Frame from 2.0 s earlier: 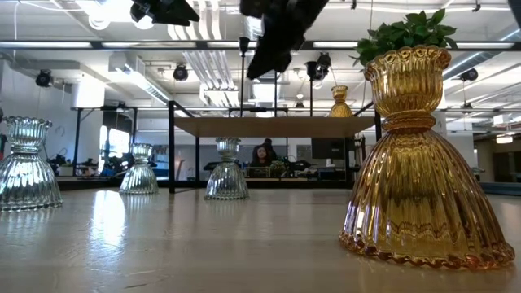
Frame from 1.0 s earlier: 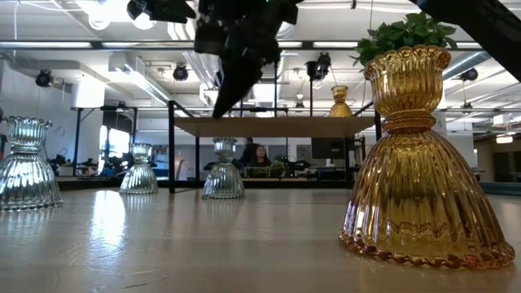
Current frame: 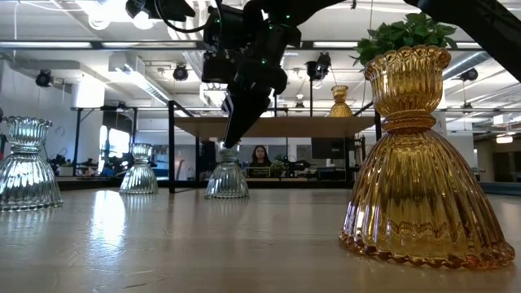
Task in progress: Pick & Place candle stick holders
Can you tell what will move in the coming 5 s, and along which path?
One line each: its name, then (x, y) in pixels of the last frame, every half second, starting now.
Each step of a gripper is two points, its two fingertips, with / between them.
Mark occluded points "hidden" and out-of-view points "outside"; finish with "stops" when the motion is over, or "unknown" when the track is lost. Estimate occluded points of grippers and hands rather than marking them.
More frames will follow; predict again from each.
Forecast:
clear ribbed glass candlestick holder: (227, 170) (250, 114) (277, 85) (293, 101) (295, 103) stops
robot's right gripper: (227, 148)/(226, 148) (247, 92)/(247, 92) (288, 65)/(288, 65) (296, 86)/(296, 86) (298, 90)/(298, 90) (299, 90)/(299, 90) (299, 91)/(299, 91) (298, 92)/(297, 92) (295, 93)/(295, 92) (293, 91)/(293, 91) (292, 85)/(292, 85)

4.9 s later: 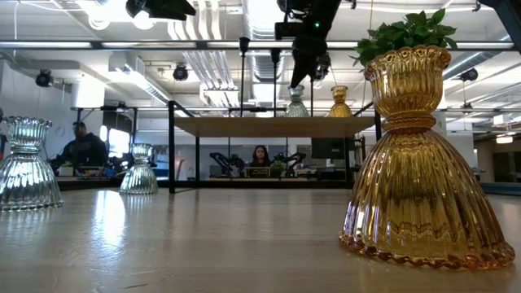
robot's left gripper: (186, 18)/(194, 14) (186, 18)/(194, 14) (185, 16)/(193, 11) (152, 30)/(153, 18) (138, 23)/outside (174, 26)/outside outside outside outside outside outside
robot's right gripper: (292, 87)/(292, 86) (290, 76)/(290, 76) (306, 32)/(306, 33) outside (368, 25)/(369, 27) (352, 28)/(353, 31) (350, 28)/(351, 30) (338, 42)/(339, 44) stops

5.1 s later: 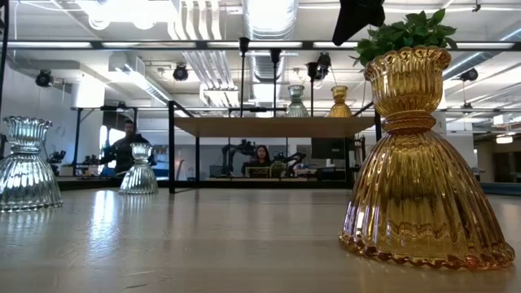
amber ribbed glass candlestick holder: hidden hidden (116, 20) (230, 61) (252, 84) (253, 82) (254, 84) (255, 81) (237, 52) (234, 46) (240, 45)
robot's left gripper: outside outside outside (227, 49)/(227, 48) (244, 72)/(245, 71) (244, 67)/(244, 67) (246, 72)/(247, 72) (248, 61)/(248, 60) (229, 32)/(229, 31) (227, 32)/(227, 32) (234, 31)/(234, 30)
robot's right gripper: (334, 43)/(336, 44) (332, 46)/(334, 47) (333, 48)/(334, 49) (333, 48)/(334, 49) (333, 48)/(334, 50) (333, 50)/(334, 51) (334, 55)/(335, 56) (336, 59)/(337, 60) (337, 57)/(337, 58) outside (396, 40)/(395, 42)

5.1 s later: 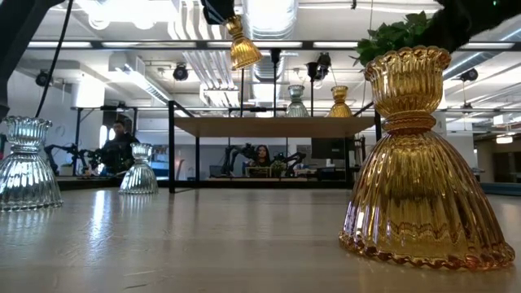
amber ribbed glass candlestick holder: (242, 45) (243, 46) (233, 55) (235, 63) (237, 59) (232, 59) (232, 65) (237, 79) (241, 95) stops
robot's left gripper: (234, 31)/(234, 30) (234, 31)/(234, 30) (226, 39)/(225, 38) (227, 44)/(226, 44) (230, 39)/(228, 39) (223, 39)/(221, 39) (221, 44)/(220, 44) (230, 65)/(229, 65) (233, 80)/(232, 80) (236, 81)/(233, 81) (241, 79)/(237, 80)
robot's right gripper: (399, 53)/(398, 55) (401, 65)/(401, 66) stops

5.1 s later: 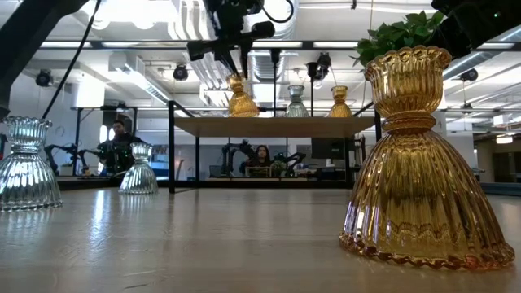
robot's left gripper: (242, 79)/(238, 80) (252, 76)/(248, 77) (260, 33)/(258, 35) outside (186, 28)/(186, 27) (202, 65)/(203, 62) (213, 91)/(215, 90) (230, 94)/(232, 93) (241, 96)/(244, 96) stops

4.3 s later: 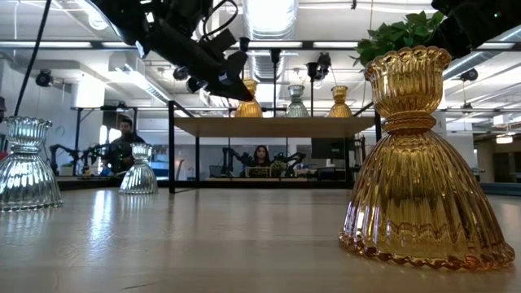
robot's left gripper: (247, 97)/(249, 96) (245, 97)/(247, 97) (244, 97)/(247, 96) (249, 99)/(252, 99) (250, 99)/(252, 98) (213, 63)/(214, 62) (119, 29)/(115, 23) (115, 76)/(112, 73) (124, 122)/(121, 121) (138, 131)/(135, 133) (137, 141)/(131, 143)

